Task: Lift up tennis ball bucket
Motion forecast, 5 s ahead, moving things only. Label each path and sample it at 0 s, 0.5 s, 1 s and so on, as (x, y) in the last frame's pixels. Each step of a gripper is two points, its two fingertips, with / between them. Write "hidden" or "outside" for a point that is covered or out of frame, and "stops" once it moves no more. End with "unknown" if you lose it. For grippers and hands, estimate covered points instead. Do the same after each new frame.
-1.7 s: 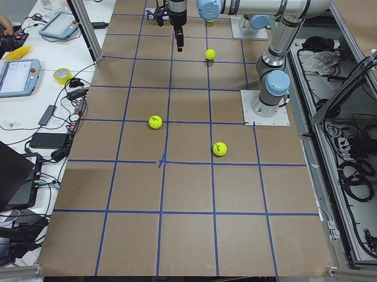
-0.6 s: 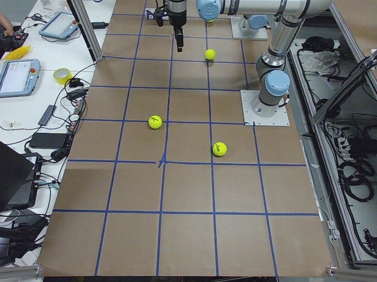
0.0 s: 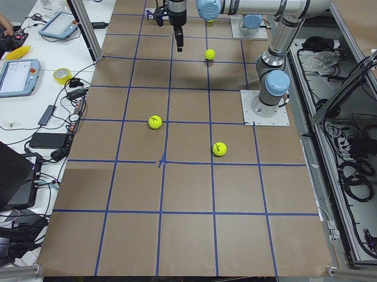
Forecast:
clear tennis ball can: (160, 14) (160, 14) (160, 13) (159, 10) (158, 9) (159, 22) (159, 36) (161, 47) (164, 56) (167, 63) (167, 63)
robot's right gripper: outside (147, 10)/(149, 3) (148, 16)/(149, 9) (148, 18)/(149, 12) (145, 11)/(144, 6) (149, 22)/(143, 17) (159, 42)/(148, 38) (167, 61)/(155, 59) (172, 67)/(160, 65) (173, 68)/(159, 66) (168, 58)/(154, 54)

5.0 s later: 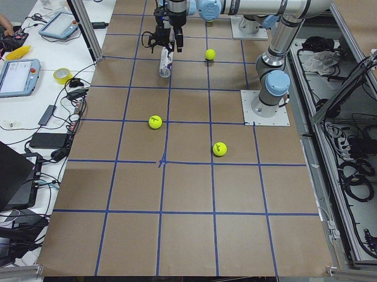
clear tennis ball can: (167, 63) (167, 63) (167, 63) (167, 63) (167, 63) (167, 63) (167, 63) (167, 62) (167, 61) (160, 59) (153, 59)
robot's left gripper: (180, 53)/(177, 41) (177, 54)/(175, 43) (171, 62)/(169, 49) (165, 73)/(163, 59) (163, 74)/(162, 60) (162, 74)/(160, 59) (163, 73)/(161, 59) (166, 70)/(163, 56) (167, 68)/(165, 58) (162, 62)/(161, 58) (149, 55)/(149, 55)
robot's right gripper: (168, 58)/(154, 54) (165, 35)/(152, 29) (169, 5)/outside outside outside outside outside outside outside outside outside

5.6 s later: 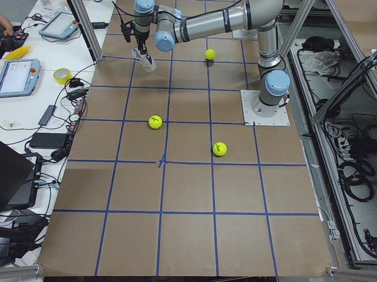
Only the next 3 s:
robot's left gripper: (140, 52)/(140, 51) (140, 51)/(140, 50) (145, 50)/(145, 49) (145, 51)/(146, 48) (147, 46)/(149, 35) (153, 36)/(155, 24) (167, 45)/(166, 33)

